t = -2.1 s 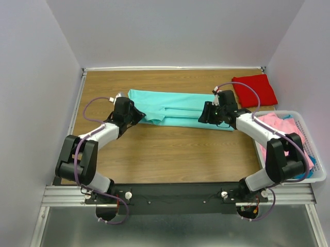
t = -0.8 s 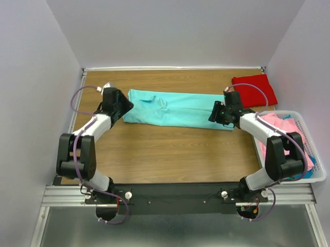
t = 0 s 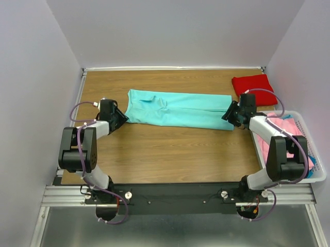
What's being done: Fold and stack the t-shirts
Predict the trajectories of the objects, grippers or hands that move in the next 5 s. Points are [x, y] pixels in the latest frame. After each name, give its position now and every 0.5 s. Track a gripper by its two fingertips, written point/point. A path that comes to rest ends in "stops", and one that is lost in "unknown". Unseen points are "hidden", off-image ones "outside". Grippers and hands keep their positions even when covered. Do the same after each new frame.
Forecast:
turquoise t-shirt: [179, 110] [178, 110] [176, 117] [176, 117] [176, 117] [176, 117] [175, 117] [176, 116] [176, 116] [183, 111] [191, 104]
robot's left gripper: [124, 121]/[127, 118] [123, 120]/[123, 120] [115, 132]/[121, 128] [120, 117]/[125, 114] [144, 114]/[146, 113] [145, 111]/[147, 110] [142, 109]/[143, 109] [132, 99]/[139, 96] [98, 101]/[112, 95] [101, 110]/[115, 105] [102, 109]/[116, 105]
robot's right gripper: [223, 118]/[229, 121] [225, 123]/[231, 127] [226, 126]/[231, 130] [188, 108]/[193, 109] [160, 108]/[163, 109] [154, 112]/[156, 113] [160, 115]/[162, 115] [162, 111]/[165, 111] [139, 130]/[142, 128] [135, 118]/[138, 117] [163, 88]/[168, 88]

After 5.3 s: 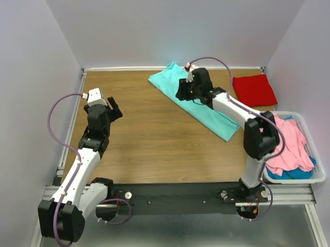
turquoise t-shirt: [195, 101] [194, 103] [191, 109] [186, 115] [184, 115] [182, 116] [181, 116] [182, 116] [182, 116] [181, 116] [179, 115]
robot's left gripper: [102, 109]/[117, 104] [104, 108]/[118, 104] [104, 108]/[119, 104] [105, 109]/[119, 105] [106, 110]/[120, 107] [123, 117]/[136, 116] [136, 128]/[148, 127] [139, 134]/[152, 133] [143, 138]/[155, 137] stops
robot's right gripper: [177, 96]/[183, 95] [211, 122]/[217, 123] [213, 127]/[218, 127] [180, 146]/[185, 146] [158, 141]/[163, 140] [179, 144]/[184, 144] [181, 155]/[183, 155] [183, 152]/[186, 152] [189, 147]/[193, 146] [186, 152]/[190, 151] [180, 148]/[184, 148]

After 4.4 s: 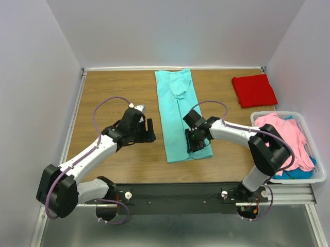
turquoise t-shirt: [182, 116] [179, 115] [179, 115] [179, 115] [179, 115] [179, 115] [179, 115] [179, 116] [178, 116] [178, 117] [177, 108]
robot's left gripper: [143, 138]/[155, 138] [143, 139]/[155, 139] [144, 140]/[156, 141] [153, 144]/[165, 146] [156, 148]/[168, 150] [154, 151]/[164, 153] [158, 156]/[165, 157] [160, 157]/[165, 158] [159, 158]/[165, 159] [163, 159]/[163, 159] [163, 150]/[163, 150]
robot's right gripper: [188, 151]/[192, 151] [180, 149]/[183, 149] [199, 142]/[204, 142] [204, 153]/[208, 153] [203, 155]/[206, 155] [204, 155]/[204, 155] [204, 155]/[204, 155] [203, 155]/[203, 155] [204, 155]/[204, 155] [202, 157]/[202, 157] [200, 146]/[200, 146]

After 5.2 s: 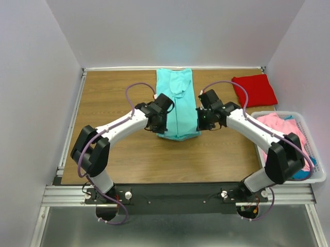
turquoise t-shirt: [177, 104] [177, 98] [176, 95] [175, 93] [174, 93] [173, 97] [171, 124] [171, 127] [170, 126] [169, 123] [168, 122]
robot's left gripper: [163, 133]/[163, 133] [159, 106]/[159, 106] [158, 97]/[158, 97] [158, 95]/[158, 95] [157, 99]/[157, 99] [157, 107]/[157, 107] [156, 139]/[156, 139] [155, 135]/[155, 135] [154, 134]/[154, 134] [150, 130]/[150, 130] [150, 129]/[150, 129]
robot's right gripper: [198, 129]/[198, 129] [199, 107]/[199, 107] [196, 97]/[196, 97] [195, 98]/[195, 98] [194, 98]/[194, 98] [190, 108]/[190, 108] [192, 134]/[192, 134] [194, 131]/[194, 131] [193, 125]/[193, 125] [191, 118]/[191, 118] [189, 121]/[189, 121]

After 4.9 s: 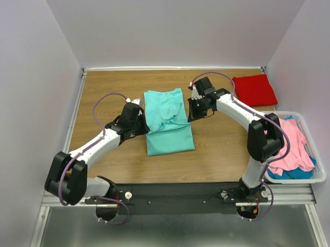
robot's left gripper: [149, 129]/[149, 129] [149, 130]/[149, 130] [144, 125]/[151, 124] [127, 115]/[140, 114] [109, 116]/[125, 114] stops
robot's right gripper: [189, 121]/[189, 121] [189, 120]/[189, 120] [186, 117]/[190, 116] [173, 132]/[176, 131] [171, 126]/[174, 126] [163, 109]/[166, 108] [166, 130]/[177, 128] [165, 122]/[177, 125] [161, 113]/[173, 116] [159, 108]/[169, 109] [157, 128]/[160, 127]

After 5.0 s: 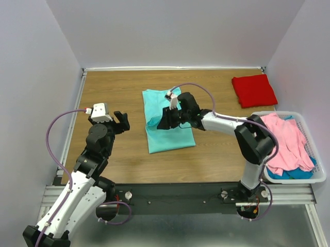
turquoise t-shirt: [168, 120] [168, 120] [169, 120] [169, 119] [171, 118] [173, 116] [174, 115] [176, 114] stops
robot's left gripper: [110, 116]/[125, 113] [110, 116]/[126, 113] [112, 116]/[127, 114] [142, 115]/[151, 115] [156, 120]/[161, 118] [154, 115]/[159, 113] [156, 118]/[160, 115] [155, 117]/[159, 113] [160, 108]/[164, 104] [159, 111]/[163, 107] [145, 89]/[155, 86]
robot's right gripper: [157, 128]/[160, 127] [148, 129]/[149, 128] [153, 111]/[156, 110] [168, 107]/[172, 107] [178, 116]/[180, 117] [178, 109]/[180, 111] [164, 113]/[166, 116] [167, 110]/[170, 113] [178, 106]/[181, 109] [180, 106]/[182, 109] [172, 110]/[174, 112]

